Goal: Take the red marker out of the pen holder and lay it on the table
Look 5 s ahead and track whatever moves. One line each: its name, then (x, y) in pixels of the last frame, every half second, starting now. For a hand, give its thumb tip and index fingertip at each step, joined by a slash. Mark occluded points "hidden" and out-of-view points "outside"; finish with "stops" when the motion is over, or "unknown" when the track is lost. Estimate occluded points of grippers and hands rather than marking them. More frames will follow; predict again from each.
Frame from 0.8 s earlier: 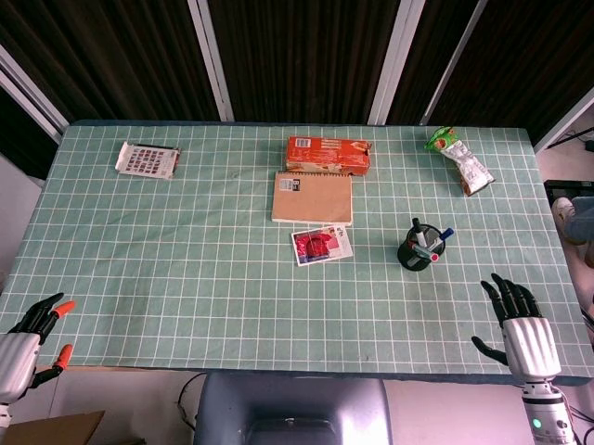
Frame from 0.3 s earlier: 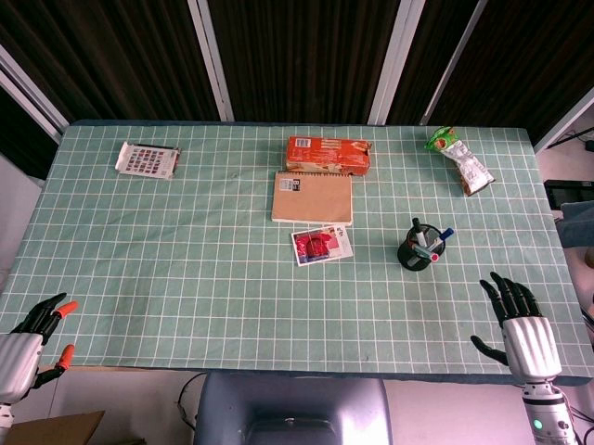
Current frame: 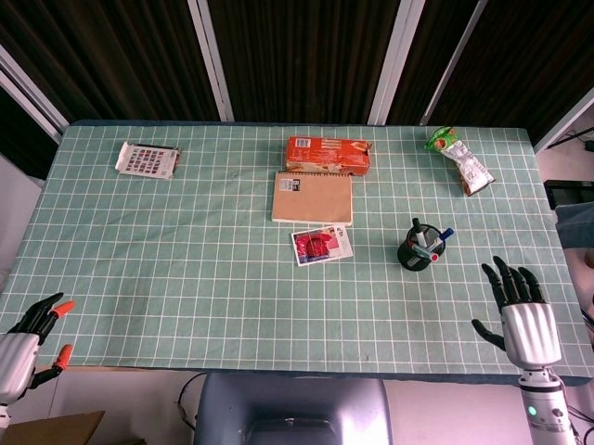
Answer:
red marker with teal barrel: (422, 250) (422, 250) (422, 250) (422, 250) (422, 250) (422, 250) (424, 249) (424, 248) (399, 256) (372, 270) (365, 281)
right robot hand: (472, 321)/(483, 265) (458, 293)/(462, 251) (445, 273)/(445, 240) (435, 266)/(437, 239) (428, 263)/(431, 240) (429, 261)/(431, 240) (432, 258)/(433, 240) (431, 256)/(433, 241) (408, 266)/(408, 252) (385, 277)/(384, 266) (383, 285)/(380, 272)

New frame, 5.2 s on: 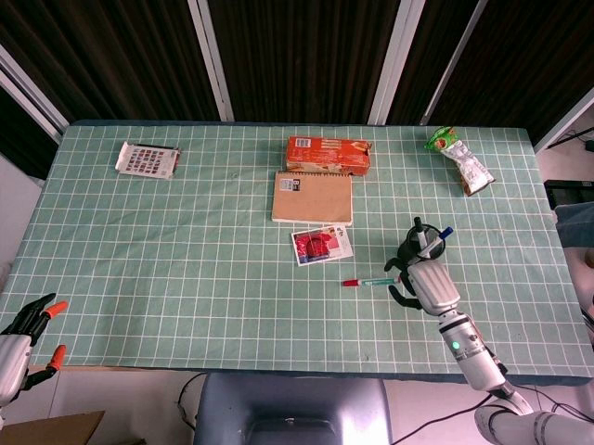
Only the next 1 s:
right robot hand: (391, 286)/(386, 269) (416, 285)/(417, 257) (475, 309)/(485, 258)

